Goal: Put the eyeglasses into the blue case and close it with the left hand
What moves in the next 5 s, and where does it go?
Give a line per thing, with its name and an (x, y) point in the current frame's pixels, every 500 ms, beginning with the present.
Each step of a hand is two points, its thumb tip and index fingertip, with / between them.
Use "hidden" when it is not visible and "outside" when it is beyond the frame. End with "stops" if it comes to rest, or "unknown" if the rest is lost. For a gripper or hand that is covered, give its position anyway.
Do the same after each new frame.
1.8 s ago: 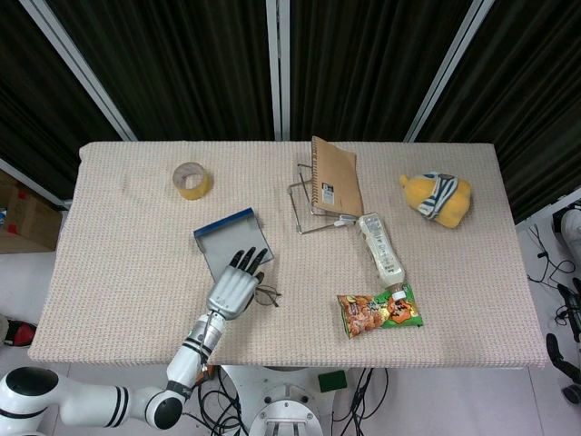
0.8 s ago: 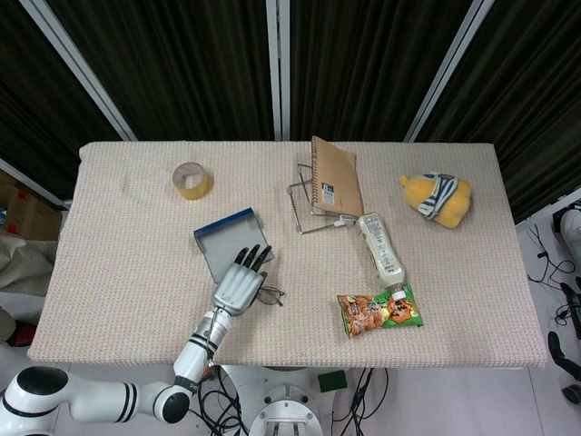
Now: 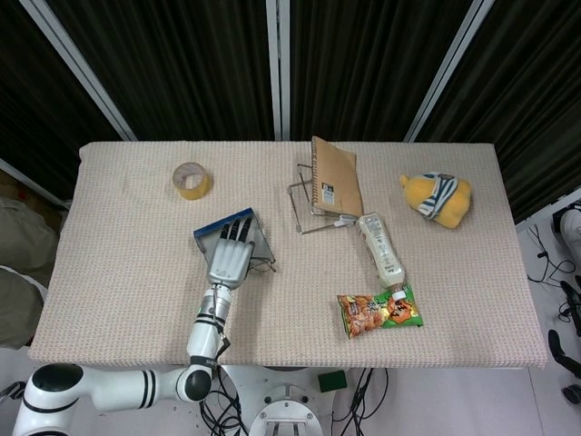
thin-rimmed eyeglasses: (251, 263) (241, 242) (231, 239) (231, 240) (231, 240) (231, 239) (229, 234) (227, 229) stops
left robot hand: (246, 258)/(252, 243) (234, 238)/(239, 224) (224, 235)/(228, 219) (227, 234)/(231, 212) (241, 252)/(237, 227) (242, 255)/(233, 231) (241, 255)/(233, 227) (241, 255)/(233, 223) (254, 271)/(243, 243) (253, 273)/(241, 245) (250, 272)/(239, 243)

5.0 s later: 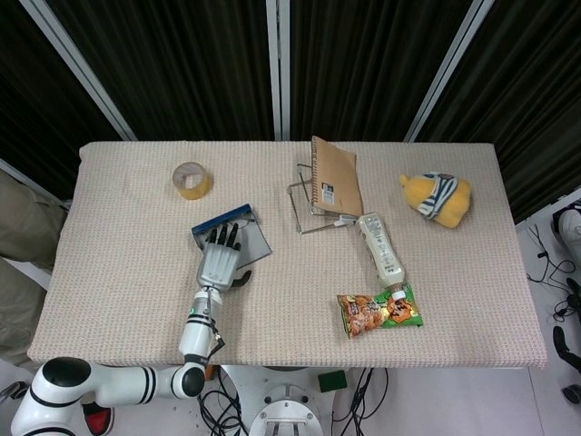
thin-rimmed eyeglasses: (225, 229) (226, 229) (234, 235) (241, 248) hidden hidden hidden hidden hidden hidden hidden
blue glasses case: (231, 240) (231, 237) (236, 238) (241, 248) (239, 251) (242, 246) stops
left robot hand: (250, 272)/(239, 243) (239, 262)/(238, 241) (236, 256)/(238, 240) (227, 259)/(229, 243) (222, 256)/(225, 234) (228, 249)/(234, 224) (234, 246)/(242, 211) (238, 245)/(250, 194) (233, 257)/(258, 223) (225, 257)/(253, 219) (222, 254)/(245, 224)

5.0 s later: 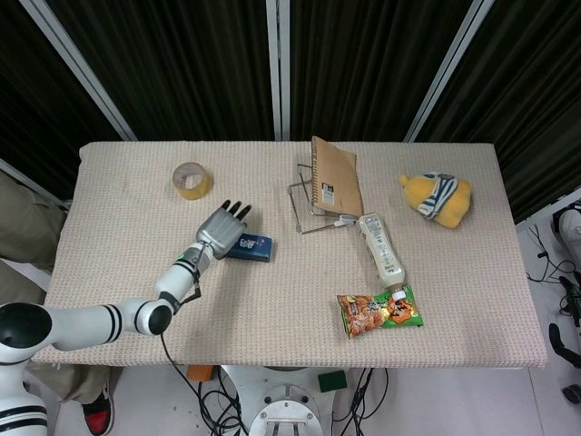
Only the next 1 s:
left robot hand: (222, 254)/(245, 224) (219, 253)/(248, 221) (212, 256)/(236, 208)
right robot hand: (553, 325)/(561, 277) (553, 325)/(561, 277) (565, 323)/(576, 275)

